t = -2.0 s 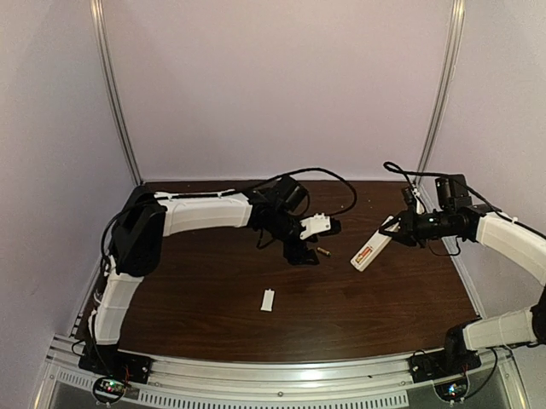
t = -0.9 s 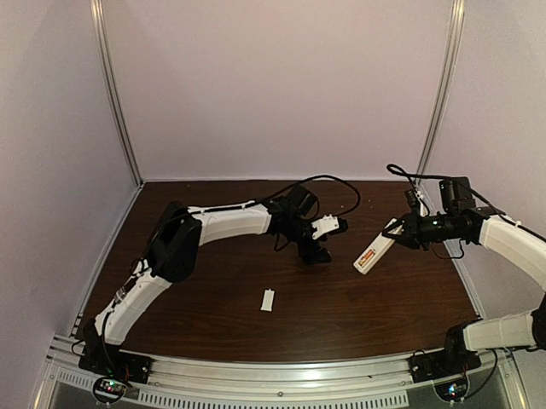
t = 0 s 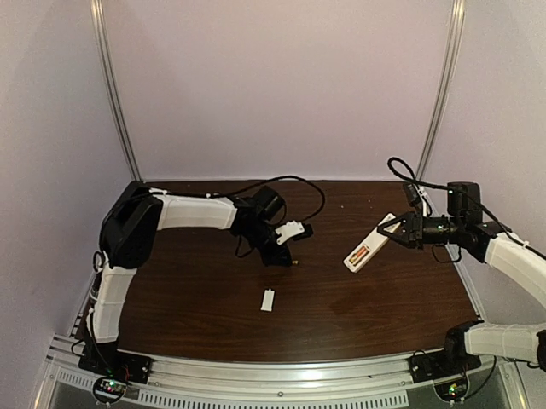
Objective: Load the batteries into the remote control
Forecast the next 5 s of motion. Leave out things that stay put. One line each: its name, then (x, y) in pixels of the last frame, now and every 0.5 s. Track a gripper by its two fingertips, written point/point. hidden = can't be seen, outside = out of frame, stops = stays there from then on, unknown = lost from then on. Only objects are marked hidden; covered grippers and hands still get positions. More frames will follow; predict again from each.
copper-coloured battery: (291, 262) (260, 262) (244, 271) (241, 273) (241, 273) (241, 273) (241, 273) (242, 273) (245, 275) hidden (244, 273)
white remote control: (372, 243) (357, 245) (350, 250) (348, 249) stops
left gripper: (291, 265)/(290, 260) (260, 265)/(258, 260) (245, 273)/(243, 268) (243, 277)/(240, 269) (241, 271)/(237, 264) (232, 267)/(230, 260) (229, 275)/(227, 268) (235, 279)/(233, 272) (242, 283)/(241, 275) (251, 277)/(249, 271) (254, 272)/(249, 268)
right gripper: (377, 229)/(381, 232) (362, 230)/(366, 232) (355, 234)/(360, 236) (352, 233)/(357, 235) stops

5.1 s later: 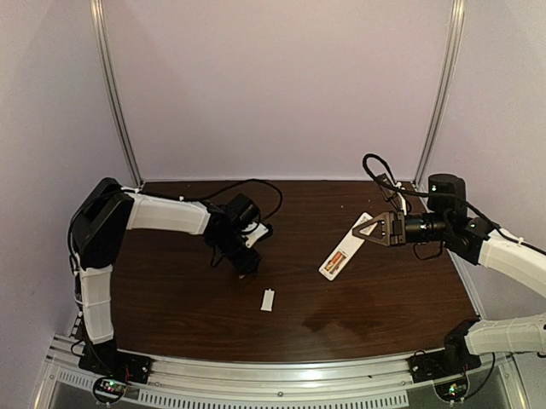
copper-coloured battery: (244, 273) (240, 272) (225, 272) (213, 277) (212, 277) (211, 278) (211, 277) (211, 275) hidden hidden (211, 275)
left gripper: (254, 272)/(248, 268) (244, 269)/(239, 267) (229, 269)/(224, 267) (217, 260)/(212, 258) (214, 271)/(210, 266) (211, 283)/(209, 275) (214, 282)/(211, 274) (217, 278)/(213, 271) (218, 270)/(215, 264) (218, 260)/(215, 254) (217, 260)/(213, 254)

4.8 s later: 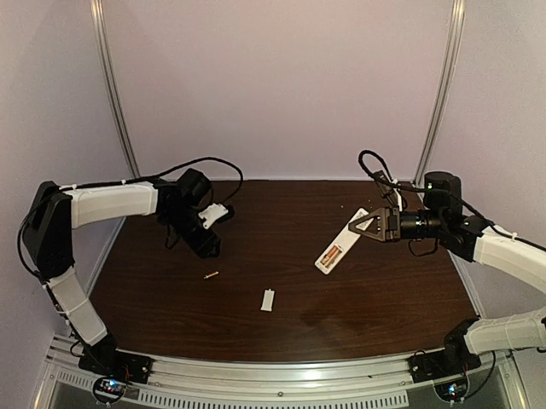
copper-coloured battery: (211, 275) (211, 275) (211, 275) (216, 272) (240, 250) (267, 257) (276, 276) (276, 273) (276, 274) stops
white remote control: (344, 241) (340, 243) (336, 246) (330, 251) (315, 262) (299, 267) (294, 263) (293, 262) (291, 264) (289, 265) (286, 266)
left gripper: (218, 255)/(214, 249) (216, 265)/(213, 259) (213, 276)/(211, 270) (217, 275)/(215, 269) (241, 254)/(239, 248) (267, 261)/(264, 256) (274, 280)/(273, 275) (274, 278)/(273, 272) (274, 276)/(272, 271) (273, 272)/(270, 265) (273, 268)/(269, 260)
right gripper: (348, 226)/(353, 228) (345, 228)/(350, 231) (341, 231)/(346, 233) (336, 237)/(340, 239) (320, 248)/(325, 250) (305, 253)/(309, 255) (299, 250)/(304, 253) (297, 249)/(302, 252) (296, 250)/(301, 253) stops

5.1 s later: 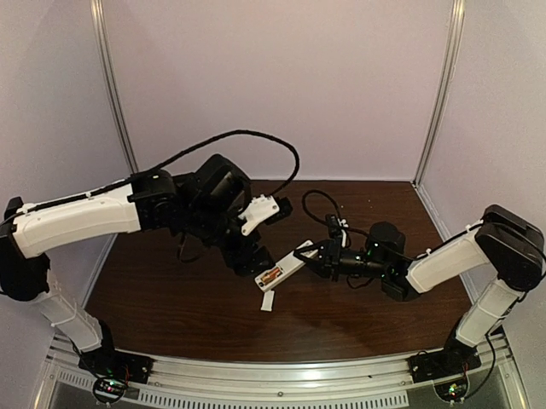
copper-coloured battery: (272, 277) (275, 287) (276, 293) (276, 295) (275, 296) (275, 297) (273, 297) (272, 297) (271, 297) (271, 297) hidden
white remote control: (286, 266) (288, 274) (289, 278) (288, 279) (286, 280) (286, 281) (285, 282) stops
left gripper: (273, 267)/(269, 258) (258, 293)/(253, 288) (257, 305)/(252, 302) (266, 308)/(261, 305) (267, 310)/(262, 307) (269, 312)/(264, 308) (265, 307)/(260, 304) (257, 301)/(254, 299) (259, 310)/(255, 306) (264, 314)/(260, 309) (266, 313)/(262, 308)
right gripper: (293, 253)/(298, 256) (294, 259)/(298, 261) (293, 262)/(298, 264) (292, 263)/(296, 266) (291, 264)/(295, 266) (290, 265)/(294, 267) (289, 265)/(293, 267) stops

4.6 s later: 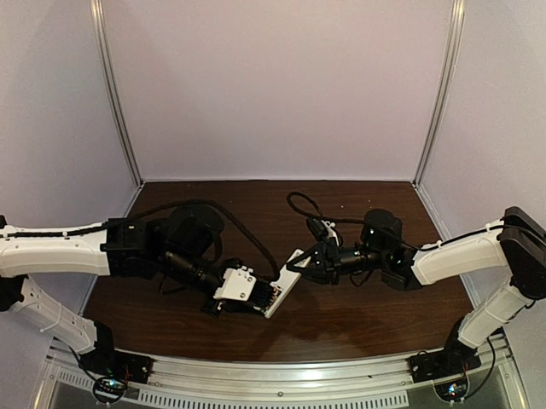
copper-coloured battery: (271, 297) hidden hidden hidden (274, 304) (277, 301) (293, 282) (307, 267) hidden hidden hidden
white remote control: (282, 283) (282, 284) (282, 285) (283, 286) (284, 288) (288, 285) (305, 268) (320, 254) (320, 262) (319, 269) (315, 276)
left gripper: (264, 314)/(261, 309) (266, 313)/(262, 308) (267, 311)/(264, 306) (271, 309)/(267, 304) (274, 307)/(271, 301) (278, 297)/(274, 293) (275, 289)/(270, 285) (277, 282)/(271, 276) (309, 276)/(300, 266) (331, 271)/(319, 260) (326, 279)/(314, 267)
right gripper: (286, 266)/(290, 268) (286, 266)/(290, 268) (286, 267)/(290, 269) (287, 269)/(291, 271) (287, 270)/(292, 273) (291, 268)/(296, 271) (310, 252)/(314, 254) (325, 239)/(329, 242) (325, 248)/(329, 251) (324, 254)/(328, 258) (329, 250)/(333, 255)

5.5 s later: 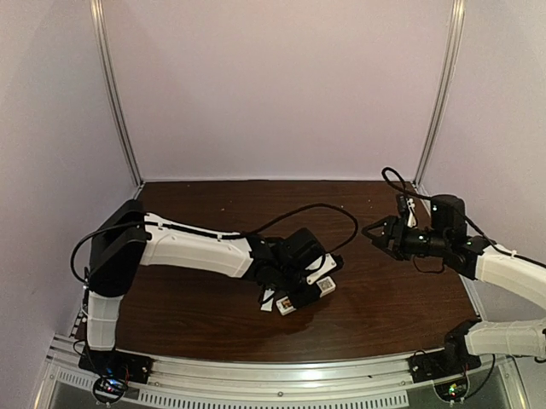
left gripper: (317, 298)/(307, 286) (319, 299)/(310, 288) (318, 300)/(310, 289) (265, 309)/(261, 299) (263, 312)/(259, 302) (266, 313)/(263, 302) (268, 314)/(265, 304) (272, 317)/(268, 307) (274, 320)/(270, 310) (267, 313)/(262, 303) (250, 293)/(244, 286)
right gripper: (362, 230)/(371, 241) (369, 220)/(375, 228) (375, 211)/(377, 216) (367, 218)/(368, 223) (352, 230)/(353, 235) (329, 237)/(330, 241) (303, 245)/(305, 249) (284, 257)/(287, 261) (275, 268)/(278, 272) stops

